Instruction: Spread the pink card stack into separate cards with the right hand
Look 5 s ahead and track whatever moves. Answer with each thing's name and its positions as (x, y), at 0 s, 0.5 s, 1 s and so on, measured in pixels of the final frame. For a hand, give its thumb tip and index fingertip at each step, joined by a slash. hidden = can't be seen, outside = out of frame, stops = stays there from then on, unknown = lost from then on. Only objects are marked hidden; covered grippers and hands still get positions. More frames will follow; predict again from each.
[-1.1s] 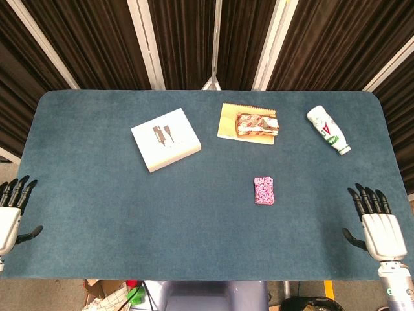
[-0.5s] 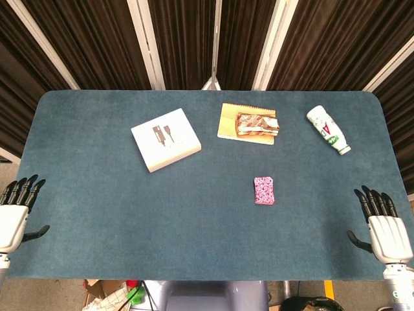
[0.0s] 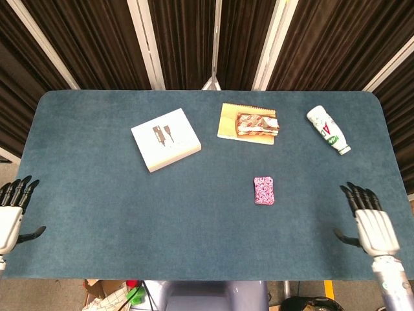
pink patterned card: (264, 190) (264, 190) (264, 190) (264, 190) (264, 190) (264, 190) (263, 191) (276, 184) stops
pink patterned card: (264, 190) (264, 190) (264, 190) (264, 190) (264, 190) (264, 190) (263, 191) (281, 181) (290, 183) (287, 184) (285, 186)
pink patterned card: (264, 190) (264, 190) (264, 190) (264, 190) (264, 190) (264, 190) (263, 191) (281, 181) (290, 183) (287, 184) (285, 186)
right robot hand: (334, 230)/(340, 186) (288, 213)/(284, 169) (263, 208)/(259, 168) (259, 205)/(254, 170) (264, 206)/(261, 174) (269, 206)/(266, 175) (269, 205)/(266, 176) (285, 196)/(286, 166) (294, 198)/(295, 169) (292, 199)/(293, 169) (289, 201)/(289, 170)

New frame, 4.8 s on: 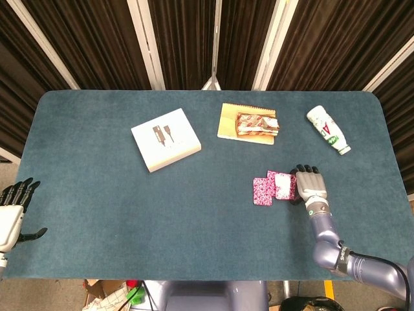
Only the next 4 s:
pink patterned card: (285, 187) (285, 186) (283, 185) (284, 185) (283, 186) (284, 186) (289, 184) (301, 183) (314, 185)
right robot hand: (290, 201)/(290, 172) (288, 202)/(288, 168) (284, 201)/(284, 167) (284, 201)/(283, 170) (283, 201)/(282, 172) (283, 200)/(283, 172) (288, 198)/(288, 170) (301, 198)/(301, 169) (312, 200)/(314, 171)

